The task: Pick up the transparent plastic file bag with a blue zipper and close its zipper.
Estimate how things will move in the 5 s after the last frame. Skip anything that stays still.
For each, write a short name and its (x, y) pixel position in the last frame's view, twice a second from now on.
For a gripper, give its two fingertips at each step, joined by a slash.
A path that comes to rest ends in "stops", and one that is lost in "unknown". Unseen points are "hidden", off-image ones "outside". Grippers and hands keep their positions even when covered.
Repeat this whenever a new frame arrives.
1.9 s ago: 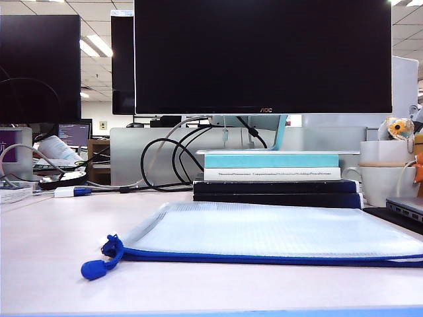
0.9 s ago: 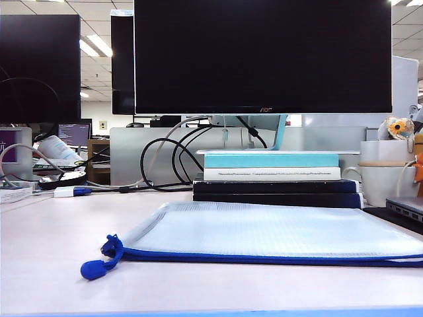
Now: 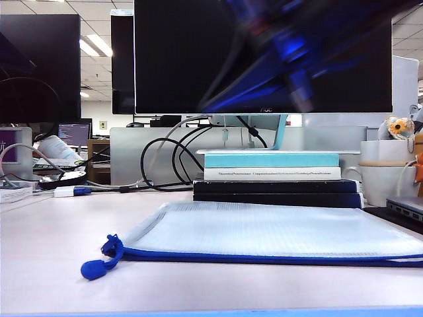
transparent file bag with blue zipper: (268, 234) (268, 234) (268, 234) (267, 234) (274, 230) (267, 188) (257, 163) (253, 153) (254, 154) (254, 160) (253, 151)
robot's left gripper: (39, 57)/(39, 57) (28, 74)/(33, 76) (29, 73)/(34, 75) (29, 73)/(34, 75) (45, 57)/(49, 61) (53, 54)/(43, 69) (124, 11)/(109, 20) (155, 56)/(144, 65) (163, 30)/(159, 30) (164, 29)/(159, 26) (163, 37)/(158, 34)
robot's right gripper: (203, 105)/(204, 107) (120, 200)/(139, 207) (103, 228)/(123, 233) (100, 241)/(102, 241) (118, 154)/(119, 154) (154, 60)/(155, 61) outside outside outside outside outside

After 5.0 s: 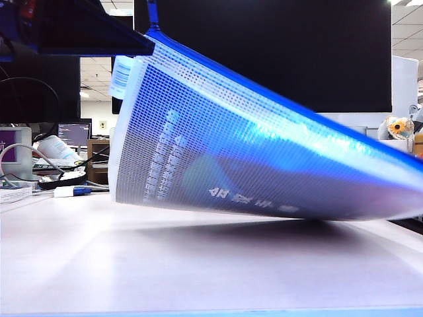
transparent file bag with blue zipper: (252, 151) (243, 141) (229, 135) (213, 129) (186, 126) (178, 158) (178, 254) stops
robot's left gripper: (163, 37)/(158, 35) (175, 55)/(175, 55) (174, 63)/(174, 63) (168, 30)/(168, 30) (135, 40)/(135, 40) (130, 54)/(130, 55) (125, 60)/(129, 63) (64, 34)/(89, 36) outside outside outside
robot's right gripper: outside outside outside (269, 52)/(270, 52) (369, 121)/(370, 121) (366, 131)/(367, 131) (312, 113)/(340, 125) (349, 121)/(383, 136) outside outside outside

